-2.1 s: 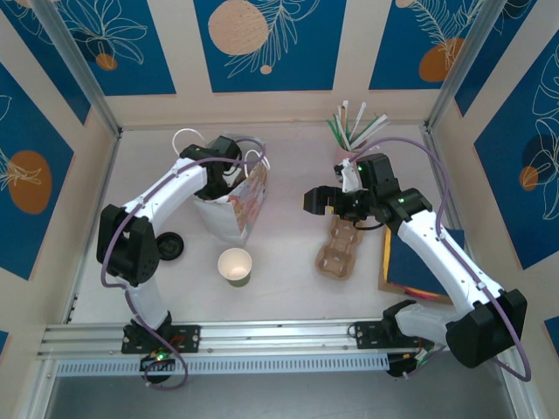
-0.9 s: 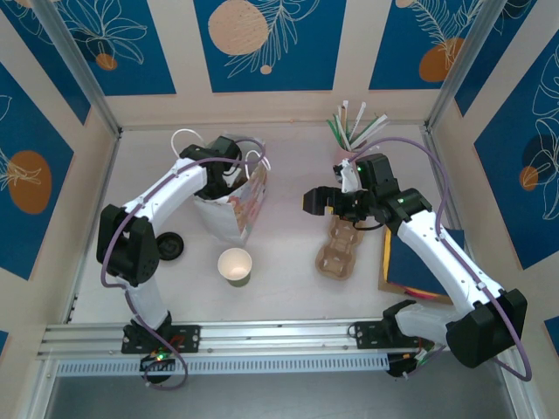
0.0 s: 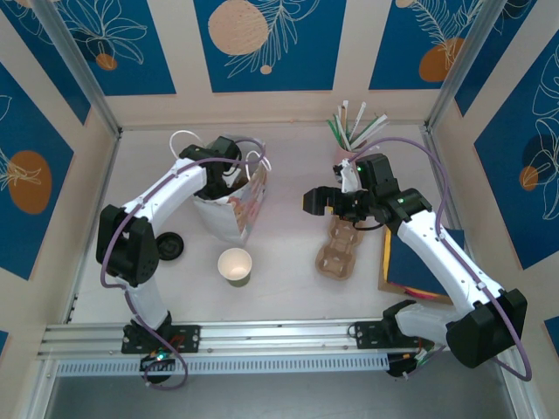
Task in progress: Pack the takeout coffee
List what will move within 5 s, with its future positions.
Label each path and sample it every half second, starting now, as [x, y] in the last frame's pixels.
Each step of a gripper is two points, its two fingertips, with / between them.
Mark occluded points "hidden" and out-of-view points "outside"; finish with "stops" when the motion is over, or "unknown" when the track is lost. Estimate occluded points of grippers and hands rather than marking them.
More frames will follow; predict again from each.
patterned paper bag: [231, 192] [230, 192] [229, 193] [229, 193] [226, 194] [224, 196] [223, 197] stops
brown cardboard cup carrier: [231, 194] [231, 195] [231, 196] [231, 196] [229, 199] [228, 202] [227, 204] stops
robot's left gripper: [212, 207]/[237, 214] [211, 207]/[237, 214] [211, 207]/[237, 214] [210, 207]/[237, 214] [207, 211]/[235, 218] [206, 213]/[234, 221] stops

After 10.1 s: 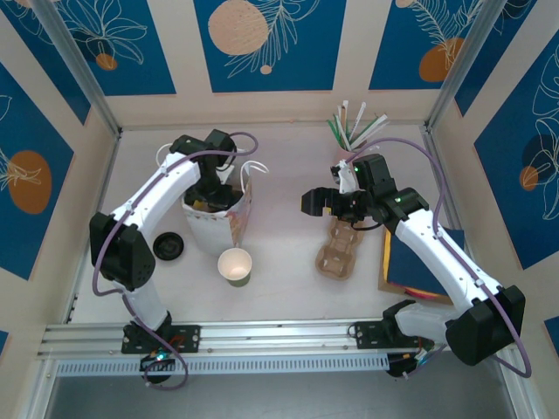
robot's left gripper: [202, 206]/[233, 213] [202, 202]/[234, 208] [201, 198]/[233, 204] [202, 194]/[235, 200] [202, 188]/[236, 194] [196, 181]/[231, 186] [192, 158]/[229, 161] [216, 133]/[251, 135] [235, 129]/[267, 132] [228, 125]/[261, 130] [227, 125]/[261, 130]
robot's right gripper: [302, 206]/[327, 210] [302, 206]/[327, 210] [301, 204]/[326, 208] [300, 200]/[324, 203] [299, 199]/[323, 203] [297, 195]/[321, 198] [309, 189]/[336, 195] [333, 165]/[363, 173] [351, 133]/[367, 140] [354, 131]/[367, 135] [373, 136]/[385, 141]

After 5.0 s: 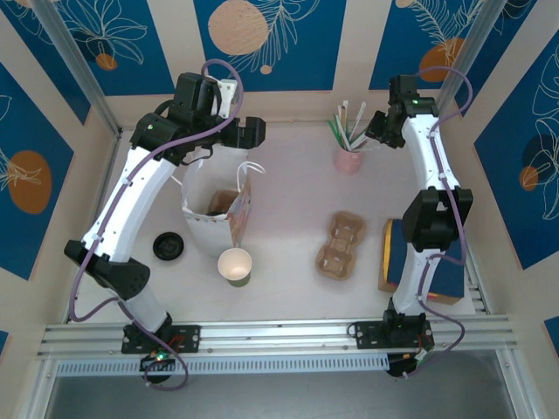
white wrapped straw: [365, 138] [365, 138] [362, 139] [360, 134] [351, 119] [328, 108] [258, 121] [232, 156] hidden hidden hidden
robot's left gripper: [227, 125]/[261, 130] [225, 124]/[259, 129] [223, 126]/[257, 130] [219, 125]/[254, 130] [208, 127]/[245, 131] [187, 128]/[227, 130] [150, 140]/[193, 139] [146, 145]/[189, 144] [146, 148]/[190, 147] [164, 152]/[205, 153] [194, 148]/[231, 151]
robot's right gripper: [373, 136]/[385, 141] [377, 131]/[384, 135] [380, 134]/[380, 134] [379, 123]/[380, 123] [378, 110]/[379, 110] [357, 101]/[357, 101] [279, 115]/[279, 115] [251, 146]/[251, 146] [231, 153]/[240, 147] [230, 151]/[252, 137] [273, 148]/[307, 137]

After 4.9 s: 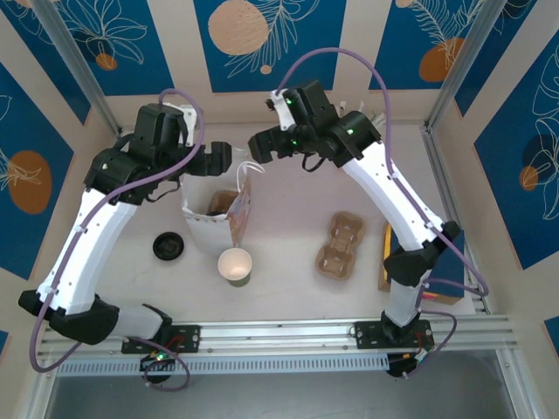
dark blue napkin: [425, 258] [425, 258] [425, 258] [425, 258] [425, 258] [425, 258] [425, 257] [423, 256] [423, 250] [420, 234] [409, 199]
robot's left gripper: [187, 149]/[225, 152] [224, 140]/[259, 145] [247, 141]/[280, 148] [249, 142]/[282, 150] [249, 142]/[281, 151] [243, 143]/[276, 153] [242, 144]/[275, 154] [241, 145]/[274, 155] [240, 145]/[273, 155] [237, 142]/[271, 152] [232, 141]/[267, 149]
robot's right gripper: [258, 146]/[291, 133] [339, 165]/[375, 169] [387, 211]/[420, 228] [400, 229]/[428, 252] [403, 234]/[426, 259] [409, 243]/[431, 268] [408, 245]/[427, 268] [414, 251]/[421, 261] [419, 254]/[419, 255] [422, 230]/[423, 230] [402, 195]/[402, 195]

